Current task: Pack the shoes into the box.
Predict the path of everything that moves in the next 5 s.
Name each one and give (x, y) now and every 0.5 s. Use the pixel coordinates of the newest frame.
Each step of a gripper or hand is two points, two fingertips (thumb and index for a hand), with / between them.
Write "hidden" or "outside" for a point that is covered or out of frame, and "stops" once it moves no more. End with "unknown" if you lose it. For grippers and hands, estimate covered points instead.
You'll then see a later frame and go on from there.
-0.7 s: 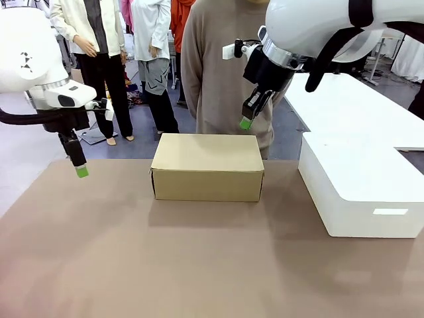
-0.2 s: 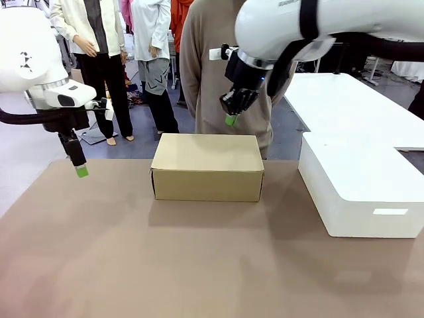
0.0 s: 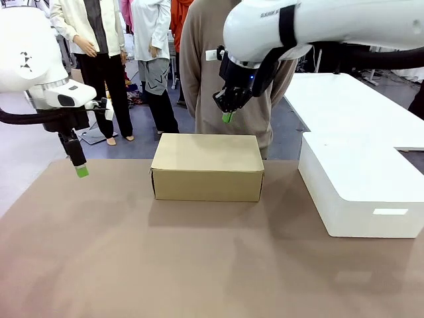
brown cardboard shoe box: (207, 168) (207, 168) (207, 168) (207, 168) (207, 168) (207, 168) (207, 168) (207, 168) (207, 168) (207, 168) (209, 144)
hand on the left: outside outside outside outside outside outside outside outside (156, 137)/(149, 142) (152, 157)/(149, 167) (152, 132)/(151, 145)
hand on the right: outside outside outside outside outside outside outside outside (282, 139)/(285, 144) (269, 160)/(268, 177) (266, 127)/(268, 144)
robot's right gripper: (226, 119)/(226, 119) (217, 129)/(217, 130) (217, 143)/(217, 143) (218, 146)/(218, 146) (215, 131)/(215, 131) (227, 125)/(226, 125) (242, 143)/(242, 143) (258, 149)/(251, 154) (272, 151)/(254, 165) (276, 149)/(253, 166) (276, 148)/(253, 166)

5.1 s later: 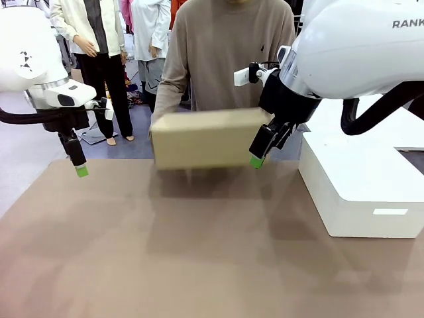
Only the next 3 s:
brown cardboard shoe box: (210, 138) (307, 44) hidden hidden hidden hidden hidden
hand on the left: (153, 125)/(152, 138) (259, 30)/(282, 58) outside outside (271, 134)/(268, 142) (213, 150)/(207, 156) (217, 157)/(211, 162)
robot's right gripper: (277, 149)/(254, 166) (289, 158)/(267, 176) (292, 162)/(269, 181) stops

